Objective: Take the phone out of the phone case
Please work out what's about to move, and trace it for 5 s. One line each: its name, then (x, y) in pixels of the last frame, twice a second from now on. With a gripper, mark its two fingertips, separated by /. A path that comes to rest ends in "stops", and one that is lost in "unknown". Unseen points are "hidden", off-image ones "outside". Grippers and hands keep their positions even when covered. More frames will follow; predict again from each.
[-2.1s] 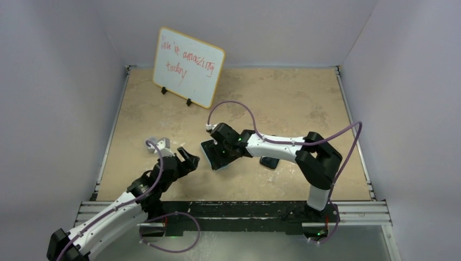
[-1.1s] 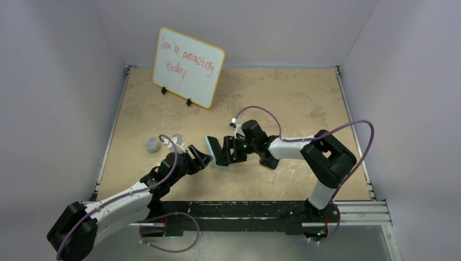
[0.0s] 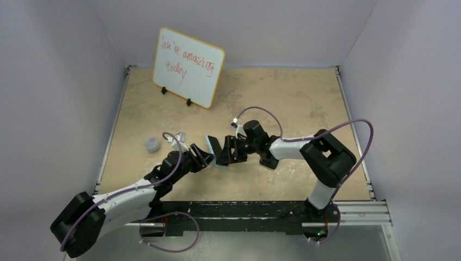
robot's left gripper: (208, 158)/(215, 155) (211, 158)/(214, 156) (211, 158)/(214, 157) (211, 158)/(213, 157) (210, 159)/(212, 158) (202, 162)/(205, 161) (196, 161)/(203, 158) (185, 163)/(196, 158) (180, 164)/(193, 158) stops
robot's right gripper: (217, 162)/(227, 162) (217, 162)/(227, 162) (219, 161)/(227, 161) (220, 161)/(228, 161) (221, 161)/(230, 159) (227, 161)/(227, 161) (214, 164)/(229, 157) stops

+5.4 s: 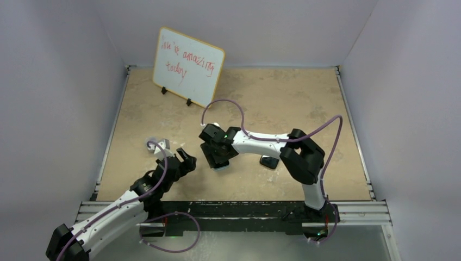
robot's left gripper: (181, 164)/(194, 158) (192, 161)/(204, 157) (203, 158)/(213, 157) (198, 158)/(211, 156) (204, 156)/(223, 156) (205, 160)/(225, 161) (205, 160)/(225, 159) (207, 162)/(226, 161) (208, 162)/(225, 160) (209, 162)/(225, 160) (208, 162)/(223, 158)
robot's right gripper: (214, 164)/(228, 157) (217, 160)/(229, 158) (221, 154)/(221, 154) (224, 148)/(234, 148) (243, 147)/(262, 144) (250, 148)/(269, 145) (251, 149)/(270, 145) (251, 149)/(270, 145) (251, 148)/(269, 144) (245, 150)/(263, 145) (231, 164)/(244, 157)

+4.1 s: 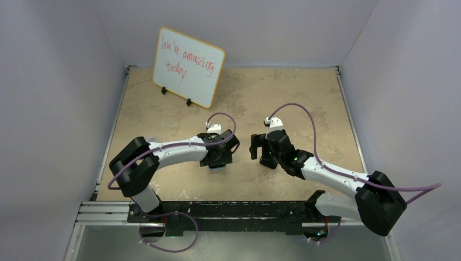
light blue phone case: (216, 154) (215, 153) (215, 153) (214, 152) (213, 152) (212, 151) (211, 149) (210, 146) (209, 146) stops
dark phone with grey edge: (216, 153) (215, 152) (214, 152) (213, 151) (212, 151) (210, 151) (209, 150) (208, 148) (207, 147) stops
robot's left gripper: (208, 162)/(225, 160) (208, 162)/(225, 160) (208, 163)/(223, 158) (207, 163)/(220, 157) (207, 163)/(220, 157) (207, 163)/(219, 157) (207, 163)/(217, 158) (203, 164)/(216, 159) (205, 160)/(218, 151) (204, 162)/(216, 152) (196, 149)/(213, 146)
robot's right gripper: (251, 148)/(269, 144) (242, 151)/(259, 145) (229, 168)/(241, 160) (222, 166)/(230, 159) (219, 166)/(225, 161) (220, 165)/(221, 164) (222, 158)/(223, 157) (222, 152)/(224, 152) (219, 153)/(220, 152) (216, 152)/(217, 151) (213, 151)/(215, 150)

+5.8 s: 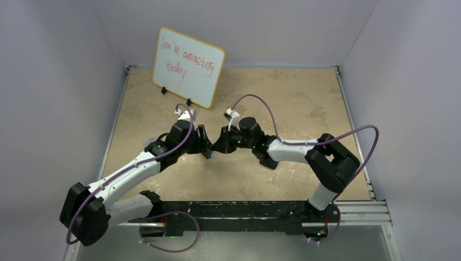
light blue phone case: (205, 144) (204, 145) (202, 146) (202, 146) (213, 140) (222, 136) (237, 120) (242, 113) stops
dark phone with grey edge: (203, 143) (200, 144) (196, 146) (193, 148) (194, 149) (191, 149) (191, 147) (191, 143) stops
robot's left gripper: (198, 144)/(209, 143) (201, 147)/(208, 146) (194, 147)/(195, 147) (188, 151)/(189, 151) (191, 154)/(192, 154) (190, 153)/(191, 153) (191, 152)/(192, 152) (188, 141)/(190, 141) (191, 144)/(192, 145) (195, 147)/(196, 147) (195, 149)/(196, 149)
robot's right gripper: (212, 147)/(213, 146) (211, 150)/(212, 150) (207, 150)/(208, 149) (211, 146)/(213, 146) (227, 141)/(228, 141) (236, 136)/(237, 136) (254, 124)/(254, 124) (256, 116)/(258, 116) (258, 116)/(269, 120) (263, 125)/(276, 128) (268, 134)/(282, 136)

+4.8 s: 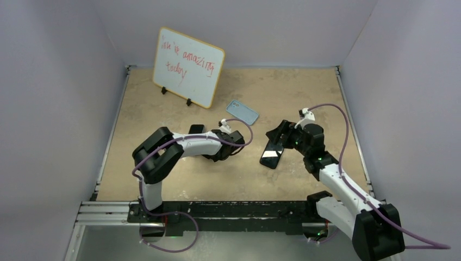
black phone: (273, 151) (273, 151) (273, 151) (273, 151) (273, 151) (273, 151) (273, 151) (273, 151) (273, 151) (264, 152) (244, 152)
robot's left gripper: (197, 149)/(198, 149) (190, 148)/(190, 149) (190, 138)/(204, 142) (183, 128)/(205, 130) (171, 128)/(193, 132) (171, 133)/(193, 139) (171, 134)/(193, 140) (171, 133)/(193, 140) (172, 134)/(194, 140) (170, 133)/(193, 139) (167, 133)/(190, 137)
robot's right gripper: (267, 133)/(281, 135) (268, 136)/(283, 137) (269, 139)/(286, 141) (271, 141)/(290, 143) (265, 144)/(285, 145) (267, 144)/(287, 147) (265, 144)/(285, 148) (267, 145)/(287, 149) (268, 145)/(283, 150) (263, 147)/(279, 150) (233, 147)/(248, 142)

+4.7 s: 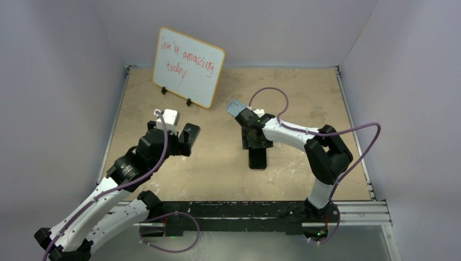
black phone: (257, 152) (234, 152) (228, 152) (228, 152) (228, 152) (229, 152) (226, 152) stops
robot's left gripper: (169, 133)/(191, 138) (166, 133)/(189, 137) (166, 133)/(189, 137) (176, 135)/(197, 140) (196, 142)/(215, 145) (209, 152)/(225, 154) (215, 157)/(230, 157) (215, 160)/(230, 159) (214, 160)/(229, 159) (211, 159)/(225, 157) (195, 155)/(211, 152)
robot's right gripper: (250, 147)/(266, 146) (226, 150)/(240, 143) (218, 153)/(233, 143) (216, 151)/(233, 141) (232, 153)/(249, 150) (234, 156)/(247, 156) (232, 158)/(237, 158) (233, 160)/(235, 160) (233, 157)/(233, 157) (232, 152)/(239, 151) (216, 150)/(233, 146)

